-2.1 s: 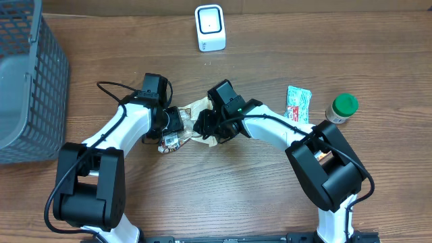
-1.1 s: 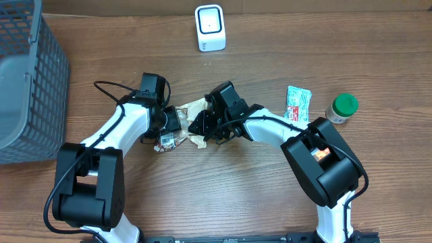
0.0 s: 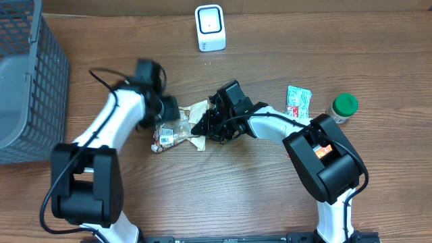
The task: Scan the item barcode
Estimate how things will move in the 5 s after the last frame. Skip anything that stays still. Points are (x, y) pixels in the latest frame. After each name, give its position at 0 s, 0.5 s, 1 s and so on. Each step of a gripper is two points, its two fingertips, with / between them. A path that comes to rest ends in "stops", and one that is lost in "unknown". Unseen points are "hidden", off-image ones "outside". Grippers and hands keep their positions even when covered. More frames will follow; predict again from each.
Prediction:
beige snack pouch: (188, 126) (187, 126) (187, 115) (188, 67) (191, 16) (208, 1) (211, 3) (203, 7) (207, 16) (218, 54) (229, 93)
robot's left gripper: (158, 120)/(177, 114) (108, 101)/(138, 87) (97, 107)/(128, 93) stops
robot's right gripper: (196, 135)/(201, 136) (197, 136)/(202, 137) (199, 134)/(204, 135) (204, 76)/(209, 71) (211, 18)/(217, 12) (220, 6)/(226, 2) (222, 7)/(228, 4) (220, 20)/(225, 16) (220, 33)/(224, 29) (218, 26)/(223, 23) (253, 79)/(258, 76)

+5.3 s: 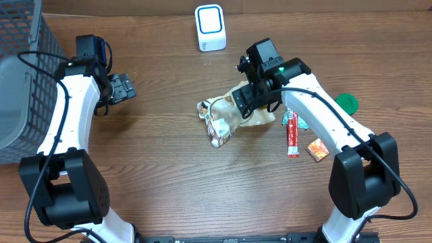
robot's right gripper: (242, 109)/(268, 94) (242, 114)/(269, 99) (242, 114)/(269, 99) (242, 114)/(269, 99) (234, 115)/(260, 98) (236, 102)/(265, 82) (266, 97)/(305, 72) (320, 122)/(374, 95) (332, 164)/(382, 138) (332, 206)/(376, 184) (334, 209)/(378, 187)

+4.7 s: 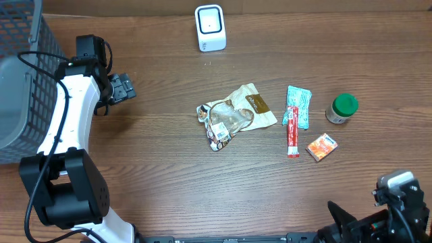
robot's right gripper: (334, 208)/(378, 187) (334, 209)/(378, 187) (342, 179)/(395, 158) (312, 136)/(362, 115) (288, 146)/(328, 127) (276, 154)/(308, 134) (276, 154)/(308, 134) (276, 154)/(308, 134) (276, 154)/(308, 134) (282, 149)/(316, 133) (283, 148)/(318, 134)

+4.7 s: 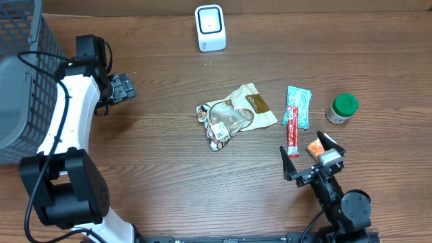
robot's left gripper: (96, 107)/(127, 94) (96, 107)/(127, 94) (96, 107)/(127, 94) (97, 107)/(128, 94) (67, 89)/(105, 70) (44, 104)/(88, 83) (72, 157)/(111, 139) (91, 179)/(125, 163) (91, 144)/(126, 134) (99, 136)/(136, 133) (107, 143)/(144, 141)

